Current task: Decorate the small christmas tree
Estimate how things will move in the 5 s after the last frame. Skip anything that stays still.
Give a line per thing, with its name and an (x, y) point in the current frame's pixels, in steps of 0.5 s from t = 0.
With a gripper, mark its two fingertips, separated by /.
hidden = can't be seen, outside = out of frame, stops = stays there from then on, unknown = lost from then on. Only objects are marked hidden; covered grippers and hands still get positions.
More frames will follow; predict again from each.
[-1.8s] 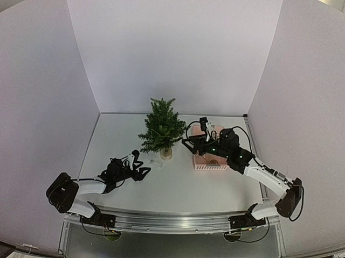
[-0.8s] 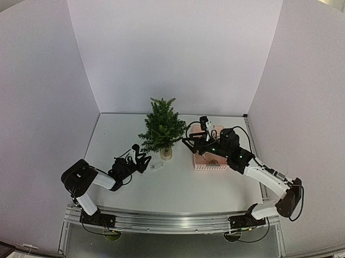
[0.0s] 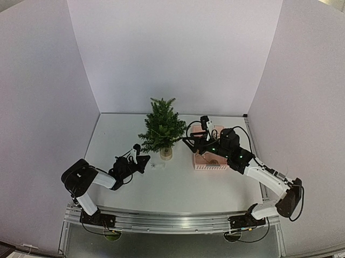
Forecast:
clear battery box of string lights: (158, 166) (159, 169) (158, 168) hidden (161, 168) (162, 169) (171, 167) (175, 162) (172, 159) (169, 159) (168, 160)
left gripper: (150, 156)/(150, 157) (153, 155)/(153, 156) (154, 156)/(155, 157) (154, 155)/(154, 156) (154, 155)/(154, 156) (151, 154)/(154, 157) (148, 151)/(152, 156) (145, 145)/(152, 153) (145, 142)/(152, 150) stops
right gripper: (182, 140)/(183, 138) (177, 159)/(177, 157) (157, 177)/(163, 171) (154, 171)/(160, 166) (154, 171)/(159, 167) (158, 172)/(161, 169) (168, 171)/(171, 169) (174, 166)/(176, 164) (172, 163)/(174, 161) (170, 163)/(172, 161) (169, 164)/(173, 161)

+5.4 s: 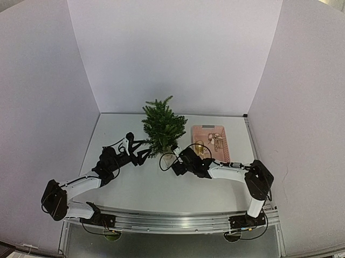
left gripper: (144, 141)/(151, 150) (140, 143)/(150, 153) (134, 146)/(145, 154) (125, 144)/(138, 151) (121, 143)/(135, 147) (120, 142)/(134, 145) stops
right gripper: (171, 166)/(177, 161) (174, 168)/(182, 163) (194, 149)/(201, 145) (207, 132)/(212, 128) (210, 136)/(216, 134) (209, 141)/(217, 140) stops

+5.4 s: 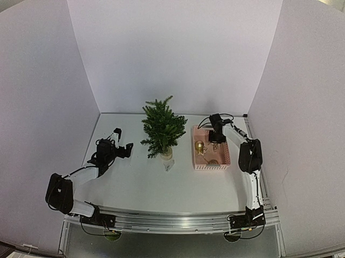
gold Merry Christmas sign: (216, 143) (211, 145) (210, 146) (211, 146) (212, 147) (212, 147) (213, 144) (214, 140) (212, 127) (188, 125) (167, 127)
left gripper: (119, 141)/(133, 144) (119, 140)/(133, 143) (119, 139)/(133, 142) (119, 139)/(133, 142) (119, 139)/(133, 142) (119, 139)/(133, 142) (119, 139)/(133, 142) (119, 139)/(133, 141) (116, 131)/(130, 134) (122, 119)/(130, 126) (132, 114)/(134, 124)
right gripper: (209, 141)/(217, 141) (206, 143)/(213, 142) (204, 145)/(211, 144) (208, 144)/(214, 144) (210, 144)/(215, 145) (211, 145)/(214, 145) (212, 143)/(214, 143) (214, 139)/(215, 139) (213, 128)/(215, 127) (191, 126)/(192, 126) (167, 130)/(168, 128)

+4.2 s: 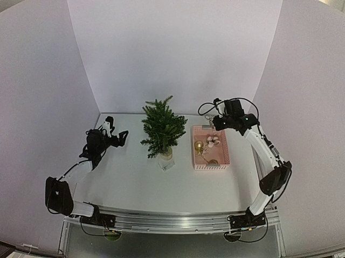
gold Merry Christmas sign: (211, 122) (176, 126) hidden (153, 128) (152, 127) (152, 125) (154, 125) (159, 130) (166, 136) (168, 132) (169, 128)
left gripper: (115, 128)/(128, 131) (125, 114)/(130, 124) (136, 117)/(137, 127) (143, 123)/(142, 128) (144, 125)/(143, 127) (143, 125)/(143, 127) (144, 126)/(144, 128) (150, 132)/(150, 133) (156, 137)/(156, 138) (158, 133)/(158, 134) (160, 129)/(160, 131)
right gripper: (213, 123)/(215, 123) (180, 128)/(181, 127) (163, 130)/(164, 128) (158, 128)/(159, 127) (158, 127)/(159, 126) (159, 127)/(161, 124) (165, 129)/(164, 122) (170, 133)/(169, 127) (174, 139)/(174, 135) (176, 137)/(177, 134) (179, 136)/(180, 132)

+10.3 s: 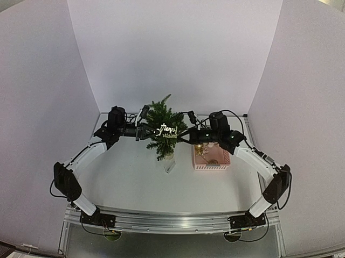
gold Merry Christmas sign: (168, 131) (172, 133) (174, 128) (176, 122) (175, 121) (174, 120) (170, 122) (168, 124) (169, 126) (170, 127) (167, 127)
left gripper: (160, 132)/(160, 133) (163, 134)/(163, 135) (165, 129)/(165, 130) (167, 123)/(167, 124) (167, 122)/(167, 123) (165, 122)/(165, 123) (161, 124)/(161, 125) (160, 126)/(160, 127) (160, 128)/(160, 129) (161, 129)/(161, 131) (156, 127)/(158, 133)
right gripper: (177, 138)/(177, 137) (180, 140)/(180, 138) (182, 134)/(182, 133) (183, 129)/(183, 127) (184, 128)/(184, 126) (184, 130)/(184, 128) stops

